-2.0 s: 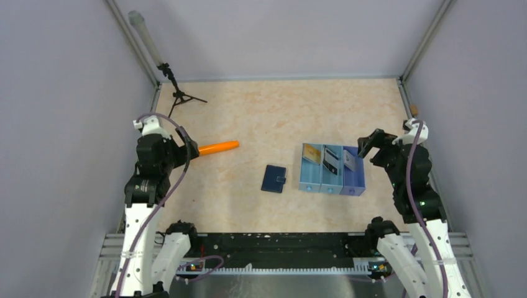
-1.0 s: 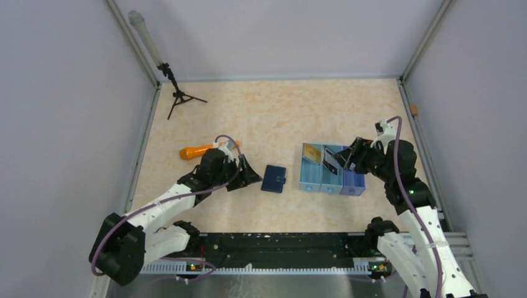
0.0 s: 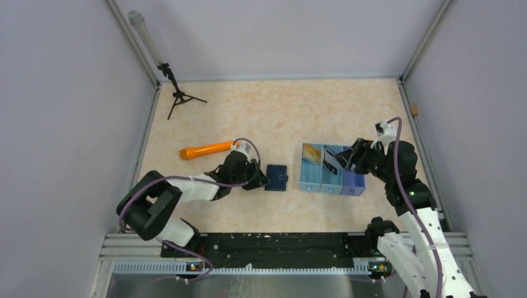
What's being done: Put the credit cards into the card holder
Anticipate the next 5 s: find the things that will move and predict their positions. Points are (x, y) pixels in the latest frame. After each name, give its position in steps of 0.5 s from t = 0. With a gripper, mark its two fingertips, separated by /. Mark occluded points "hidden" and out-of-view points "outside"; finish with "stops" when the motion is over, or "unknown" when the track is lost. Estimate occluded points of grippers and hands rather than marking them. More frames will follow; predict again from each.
dark blue card holder: (277, 178) (269, 177) (265, 187) (265, 189) (265, 189) (263, 190) (259, 192) (256, 188) (257, 179) (258, 169) (258, 174)
robot's left gripper: (265, 183)/(269, 182) (262, 182)/(262, 182) (245, 171)/(245, 171) (238, 190)/(252, 189) (244, 192)/(256, 190) (247, 192)/(257, 190) (248, 190)/(253, 189) (243, 189)/(246, 188) (232, 173)/(248, 170) (244, 171)/(256, 174) (253, 178)/(253, 178)
robot's right gripper: (336, 154)/(348, 155) (330, 157)/(340, 157) (282, 168)/(292, 165) (271, 173)/(284, 172) (272, 181)/(284, 181) (266, 183)/(277, 184) (260, 183)/(266, 184) (261, 184)/(261, 184) (263, 165)/(263, 165) (265, 162)/(265, 162) (265, 164)/(269, 160)

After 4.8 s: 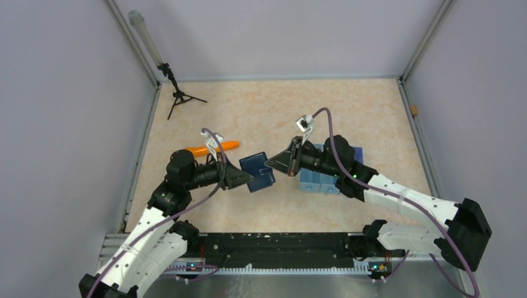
dark blue card holder: (258, 172) (258, 176) (260, 171) (265, 173) (255, 180) (248, 178) stops
robot's left gripper: (253, 176)/(254, 177) (253, 180)/(253, 180) (249, 181)/(256, 186) (236, 162)/(246, 153) (241, 174)/(250, 158) (245, 179)/(247, 175) (234, 163)/(235, 163) (242, 166)/(243, 167) stops
robot's right gripper: (264, 162)/(264, 162) (266, 171)/(275, 161) (261, 174)/(261, 173) (277, 163)/(277, 162) (261, 181)/(261, 181) (253, 181)/(253, 180) (262, 188)/(273, 168) (254, 175)/(257, 167) (252, 179)/(254, 172) (250, 186)/(251, 180) (248, 184)/(248, 184)

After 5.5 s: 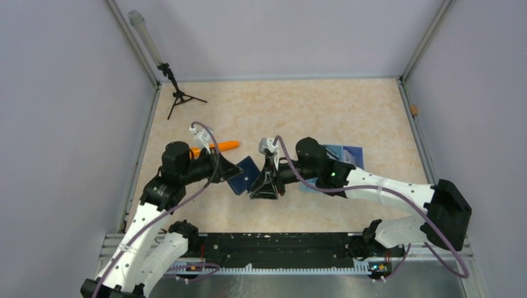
dark blue card holder: (243, 175) (235, 169) (231, 168) (231, 170) (238, 186) (243, 196) (245, 195) (247, 194) (248, 193) stops
robot's left gripper: (241, 169)/(242, 169) (229, 165)/(230, 165) (225, 163)/(226, 163) (224, 164)/(225, 164) (226, 190)/(236, 185) (232, 192)/(244, 187) (232, 193)/(246, 190) (233, 194)/(248, 193) (233, 192)/(249, 193) stops
robot's right gripper: (250, 196)/(250, 189) (248, 172)/(256, 168) (230, 178)/(241, 176) (237, 172)/(239, 172) (250, 185)/(250, 184) (252, 193)/(252, 192) (253, 190)/(253, 190) (254, 190)/(254, 190) (255, 189)/(255, 189) (259, 189)/(259, 189) (263, 190)/(263, 190)

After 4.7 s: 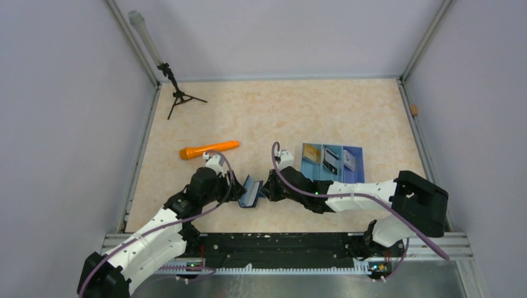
robot's left gripper: (234, 190)/(245, 190) (236, 191)/(245, 191) (237, 191)/(238, 191) (238, 190)/(238, 190) (239, 191)/(239, 191) (227, 196)/(233, 193) (213, 197)/(230, 189) (216, 191)/(236, 182) (223, 192)/(241, 184) stops
robot's right gripper: (262, 189)/(262, 189) (264, 190)/(264, 190) (270, 191)/(272, 190) (252, 183)/(263, 179) (240, 190)/(245, 188) (253, 197)/(258, 196) (254, 198)/(260, 197) (249, 197)/(256, 195) stops

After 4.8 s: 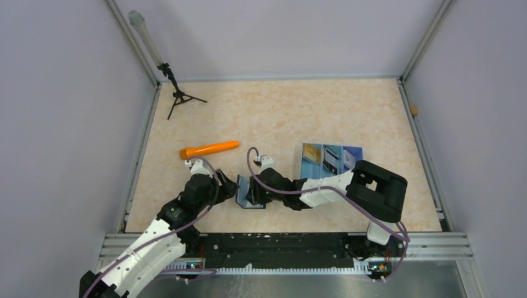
robot's right gripper: (247, 196)/(253, 195) (247, 196)/(253, 195) (246, 196)/(252, 194) (246, 196)/(252, 194) (246, 196)/(252, 194) (246, 196)/(252, 194) (250, 194)/(257, 192) (252, 183)/(262, 181) (250, 192)/(258, 190) (249, 192)/(256, 190) (239, 193)/(246, 190)

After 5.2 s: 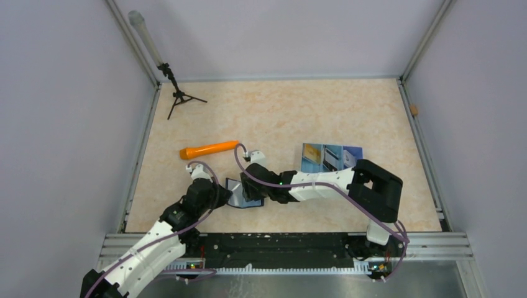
robot's left gripper: (230, 193)/(230, 193) (230, 193)/(230, 193) (230, 193)/(230, 193) (230, 193)/(230, 193) (230, 193)/(230, 193) (230, 193)/(230, 193) (229, 194)/(229, 194) (230, 193)/(230, 193) (226, 196)/(233, 193) stops
robot's right gripper: (244, 194)/(253, 191) (251, 194)/(260, 191) (252, 194)/(260, 192) (251, 190)/(258, 188) (251, 192)/(258, 191) (251, 193)/(258, 192) (246, 192)/(251, 192) (239, 193)/(243, 192) (237, 193)/(242, 192) stops

